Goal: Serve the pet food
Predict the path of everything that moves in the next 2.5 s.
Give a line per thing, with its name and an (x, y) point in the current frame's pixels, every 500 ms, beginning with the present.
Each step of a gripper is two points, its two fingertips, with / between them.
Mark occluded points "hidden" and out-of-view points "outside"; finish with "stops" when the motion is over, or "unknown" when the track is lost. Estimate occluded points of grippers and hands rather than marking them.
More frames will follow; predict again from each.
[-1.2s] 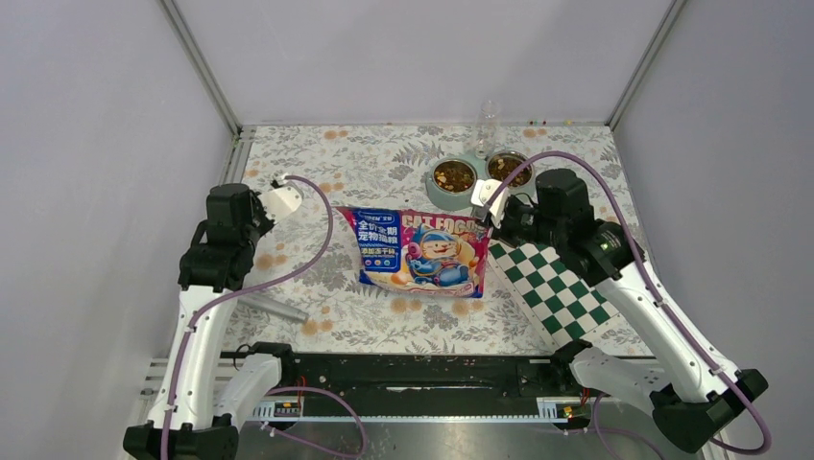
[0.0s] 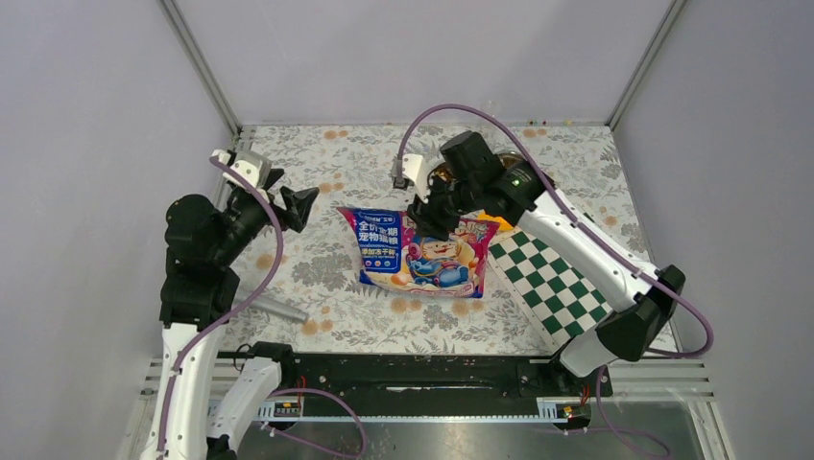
colorful cat food bag: (418, 252) (392, 251) (357, 238) (346, 230) stops
robot's left gripper: (286, 170)/(318, 186) (247, 171)/(284, 172) (226, 195)/(261, 187) (209, 212)/(252, 192) (240, 217)/(281, 201) (237, 251)/(277, 234)
robot's right gripper: (418, 234)/(422, 215) (396, 220)/(396, 220) (336, 190)/(336, 190) (340, 147)/(367, 127) (490, 172)/(533, 164) (603, 211)/(652, 225)

